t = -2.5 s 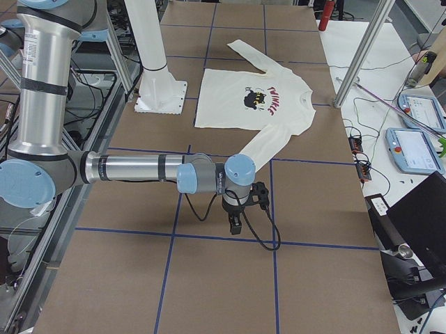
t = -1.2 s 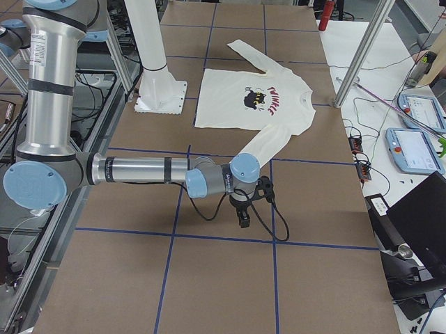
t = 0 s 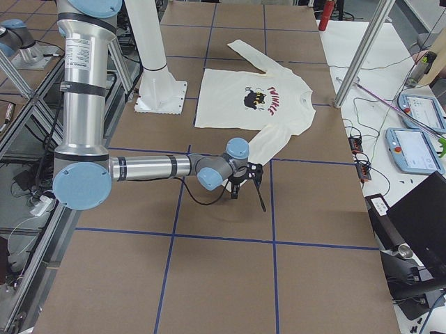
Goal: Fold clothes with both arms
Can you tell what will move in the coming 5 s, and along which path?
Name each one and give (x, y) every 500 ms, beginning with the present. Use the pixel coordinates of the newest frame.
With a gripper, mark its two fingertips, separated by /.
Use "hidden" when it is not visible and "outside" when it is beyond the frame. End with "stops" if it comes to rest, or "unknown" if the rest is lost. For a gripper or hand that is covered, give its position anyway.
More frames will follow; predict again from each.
robot's left gripper: outside/(255, 0) outside/(256, 0) outside/(255, 0) outside/(256, 0) outside outside outside outside/(256, 0) (257, 12)/(256, 16) (251, 31)/(251, 35) (244, 36)/(244, 40)
robot's right gripper: (237, 181)/(235, 196) (234, 189)/(233, 195) (232, 187)/(232, 187) (248, 149)/(248, 149) (271, 97)/(271, 98) (275, 63)/(275, 63) (267, 55)/(267, 55) (266, 55)/(266, 55) (267, 40)/(264, 51) (267, 60)/(263, 75) (267, 73)/(262, 89)

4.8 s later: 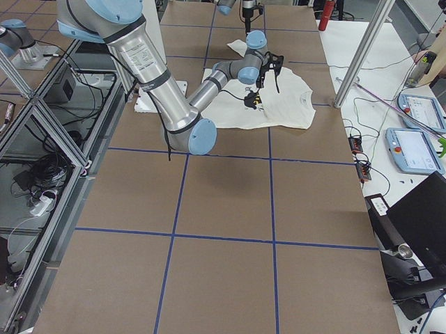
robot's left gripper: (246, 35)/(247, 38) (241, 38)/(241, 41) (239, 39)/(239, 41) (238, 40)/(238, 42) (237, 42)/(237, 42) (240, 44)/(240, 44) (264, 54)/(265, 54) (276, 81)/(276, 81) (274, 102)/(274, 102) (276, 108)/(276, 108) (272, 103)/(274, 104)
robot's right gripper: (267, 72)/(262, 87) (267, 74)/(262, 89) (267, 74)/(262, 89) (266, 75)/(262, 90) (266, 77)/(261, 92) (264, 82)/(260, 98) (264, 105)/(261, 123) (263, 124)/(260, 142) (261, 132)/(258, 151) stops

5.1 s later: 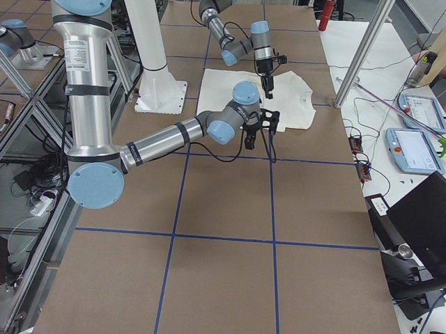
robot's left gripper: (269, 100)/(271, 101) (256, 80)/(259, 80) (252, 65)/(254, 65) (251, 65)/(253, 65) (251, 65)/(254, 65) (251, 65)/(253, 65) (251, 64)/(254, 64) (234, 64)/(236, 65) (215, 65)/(217, 68) (209, 67)/(211, 70) (207, 68)/(208, 71)
robot's right gripper: (258, 128)/(253, 147) (233, 115)/(226, 130) (206, 116)/(198, 127) (202, 118)/(195, 127) (200, 121)/(194, 129) (197, 124)/(194, 128) (194, 121)/(194, 121) (193, 117)/(193, 117) stops

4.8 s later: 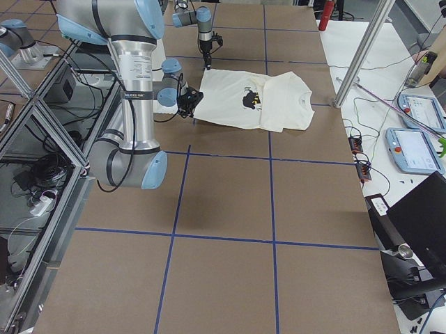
cream long-sleeve cat-print shirt: (254, 99) (254, 99) (254, 99) (252, 99) (249, 98) (247, 98) (255, 99) (263, 100) (269, 101) stops
robot's left gripper: (207, 68)/(209, 71) (206, 68)/(208, 71) (207, 69)/(207, 70) (205, 68)/(205, 68) (199, 62)/(199, 62) (199, 59)/(199, 59) (226, 60)/(226, 60) (255, 61)/(255, 62) (274, 63)/(274, 63) (283, 64)/(283, 64) (285, 66)/(285, 66)
robot's right gripper: (192, 117)/(192, 117) (192, 116)/(192, 117) (192, 117)/(192, 117) (193, 116)/(193, 117) (187, 114)/(187, 114) (192, 111)/(192, 112) (225, 111)/(225, 112) (259, 117)/(258, 118) (280, 119)/(280, 120) (293, 121)/(293, 122) (292, 125)/(292, 125)

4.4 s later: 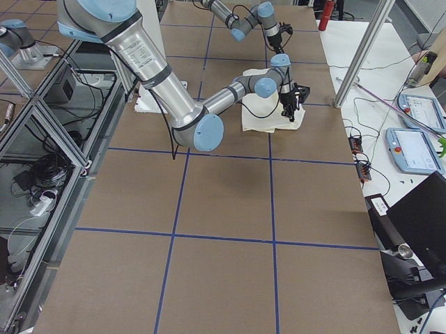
cream long-sleeve cat-print shirt: (272, 102) (272, 102) (272, 102) (272, 102) (272, 102) (272, 102) (270, 104) (266, 106) (247, 114) (228, 121) (224, 121)
robot's left gripper: (282, 63)/(282, 63) (285, 66)/(285, 66) (285, 66)/(286, 66) (278, 66)/(280, 69) (276, 66)/(279, 68) (276, 66)/(279, 68) (275, 65)/(278, 68) (275, 65)/(278, 67) (275, 65)/(278, 67) (271, 64)/(273, 65) (261, 61)/(265, 60)
robot's right gripper: (292, 121)/(292, 121) (293, 124)/(293, 125) (291, 123)/(290, 125) (269, 117)/(266, 123) (250, 123)/(245, 130) (249, 127)/(244, 133) (247, 129)/(247, 129) (243, 125)/(243, 125) (205, 125)/(205, 125) (175, 118)/(175, 118) (188, 107)/(179, 117)

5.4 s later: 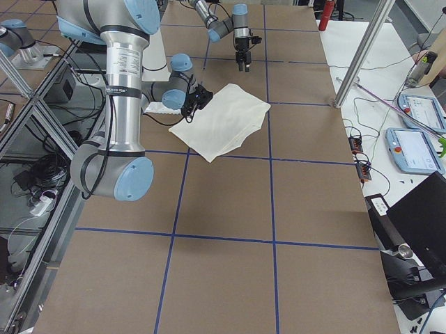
cream long-sleeve cat-print shirt: (221, 122) (221, 122) (221, 122) (221, 122) (221, 122) (221, 122) (221, 122) (221, 122) (223, 119) (231, 113) (239, 108)
robot's left gripper: (241, 72)/(247, 72) (228, 82)/(233, 85) (226, 86)/(229, 88) (228, 87)/(229, 88) (233, 84)/(233, 84) (231, 83)/(234, 86) (226, 85)/(231, 89) (225, 88)/(228, 91) (228, 88)/(228, 88) (242, 79)/(242, 79) (269, 80)/(269, 80)
robot's right gripper: (203, 105)/(191, 118) (212, 109)/(200, 121) (213, 110)/(201, 122) (213, 110)/(201, 122) (213, 110)/(201, 122) (213, 110)/(201, 122) (213, 111)/(201, 123) (213, 111)/(202, 123) (213, 111)/(202, 123) (214, 111)/(202, 123) (216, 106)/(205, 118)

